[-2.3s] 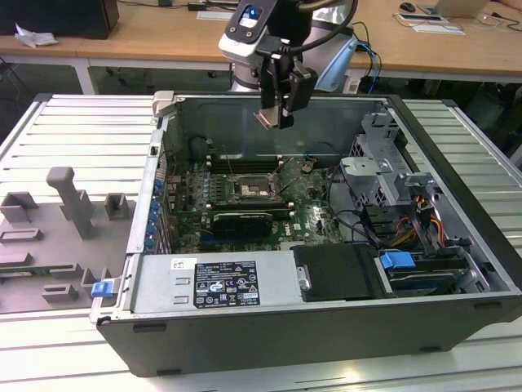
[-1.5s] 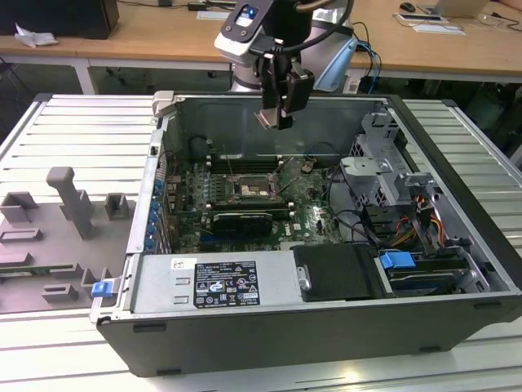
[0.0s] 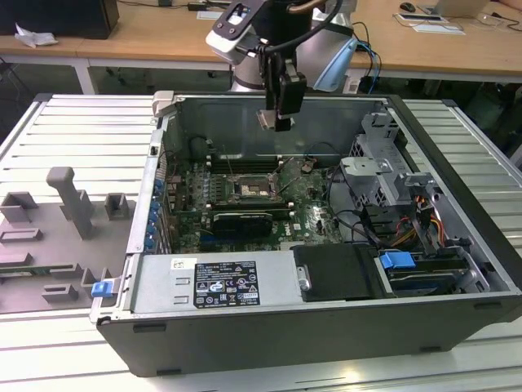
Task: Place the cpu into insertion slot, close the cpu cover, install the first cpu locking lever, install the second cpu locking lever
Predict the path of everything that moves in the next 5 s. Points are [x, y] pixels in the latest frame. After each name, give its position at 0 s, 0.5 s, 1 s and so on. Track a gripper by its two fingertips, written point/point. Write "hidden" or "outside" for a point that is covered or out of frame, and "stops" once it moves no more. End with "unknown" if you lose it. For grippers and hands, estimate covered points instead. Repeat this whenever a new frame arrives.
silver square CPU chip: [276, 118] [276, 119] [277, 119] [277, 120] [276, 125] [275, 131] [274, 134] [274, 136] [274, 139] stops
gripper: [282, 145]/[273, 127] [281, 146]/[274, 127] [280, 147]/[275, 128] [280, 148]/[276, 129] [279, 152]/[276, 133] [278, 158]/[273, 139] [277, 161]/[273, 142] [277, 163]/[272, 144] stops

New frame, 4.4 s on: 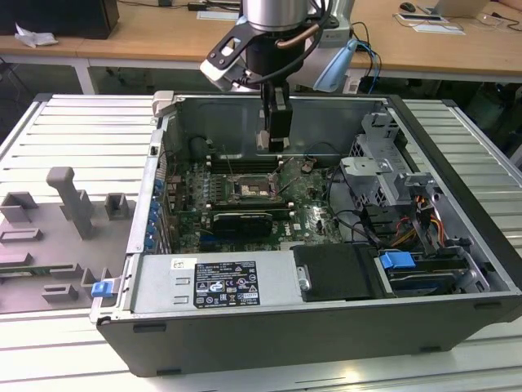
silver square CPU chip: [273, 140] [273, 142] [273, 143] [272, 144] [272, 145] [272, 147] [272, 148] stops
gripper: [277, 165]/[272, 146] [276, 166]/[272, 147] [276, 168]/[272, 149] [276, 169]/[272, 150] [276, 170]/[272, 151] [276, 171]/[272, 152] [276, 172]/[272, 153] stops

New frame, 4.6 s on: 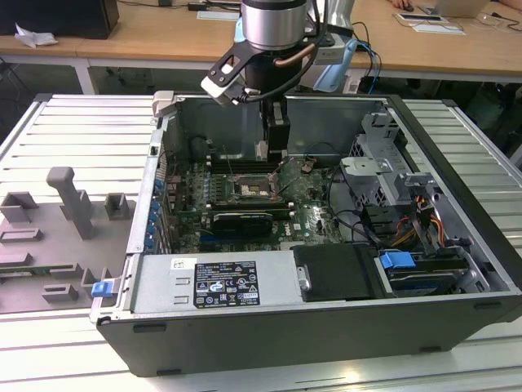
silver square CPU chip: [272, 151] [271, 152] [271, 153] [271, 154] [271, 154] [271, 156] [270, 157] [270, 158] stops

